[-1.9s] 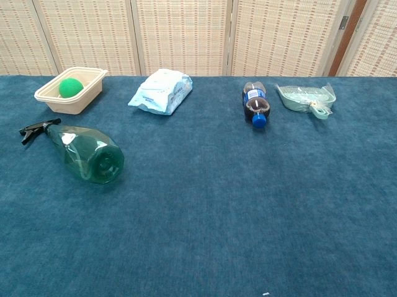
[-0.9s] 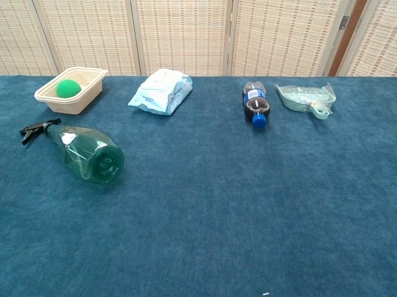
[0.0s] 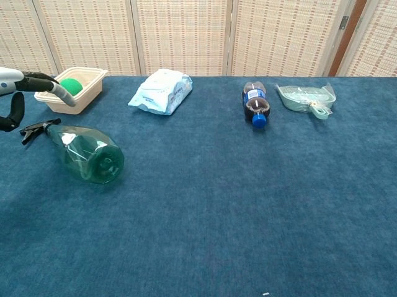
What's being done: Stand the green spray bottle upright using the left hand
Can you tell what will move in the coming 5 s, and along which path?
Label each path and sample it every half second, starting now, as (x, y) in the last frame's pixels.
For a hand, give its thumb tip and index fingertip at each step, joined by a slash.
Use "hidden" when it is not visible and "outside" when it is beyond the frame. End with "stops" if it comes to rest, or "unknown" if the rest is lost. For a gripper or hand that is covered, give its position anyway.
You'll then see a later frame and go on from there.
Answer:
green spray bottle: (82, 150) (82, 150) (73, 155) (52, 164) (21, 168) (5, 167) stops
left robot hand: (19, 95)/(73, 103) (47, 110)/(95, 116) (57, 126)/(100, 132) (36, 142)/(80, 151) (9, 158)/(33, 167) outside outside outside outside outside outside

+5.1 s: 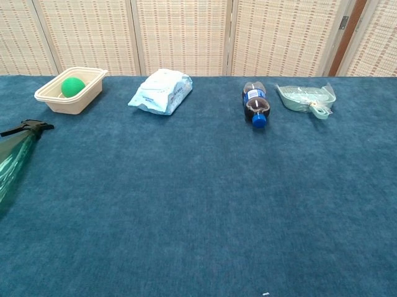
green spray bottle: (3, 165) (3, 165) (3, 165) (4, 165) (15, 166) (27, 174) (31, 171) stops
left robot hand: outside (3, 124)/(1, 110) (13, 132)/(11, 118) (30, 136)/(30, 122) (52, 138)/(56, 122) (72, 142)/(82, 126) (78, 136)/(91, 114) (51, 146)/(74, 103) (6, 167)/(41, 119) (0, 186)/(24, 138) (0, 195)/(15, 148)

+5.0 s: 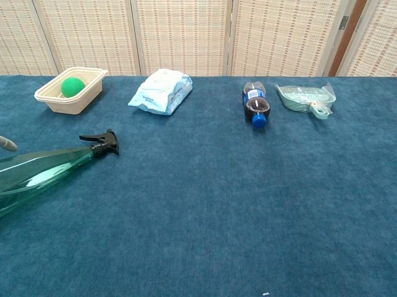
left robot hand: (0, 195)/(15, 148) outside outside outside (0, 170)/(24, 114) (22, 183)/(52, 131) (36, 192)/(62, 151) (43, 196)/(62, 163) (45, 196)/(59, 168) (46, 195)/(56, 169) (51, 185)/(58, 159)

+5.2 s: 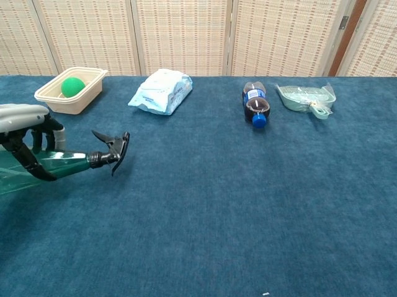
green spray bottle: (36, 166) (34, 113) (5, 110) hidden hidden (1, 158) (0, 163) hidden hidden hidden hidden
left robot hand: (54, 179)/(60, 153) (57, 109)/(51, 83) outside outside outside outside outside outside outside outside outside

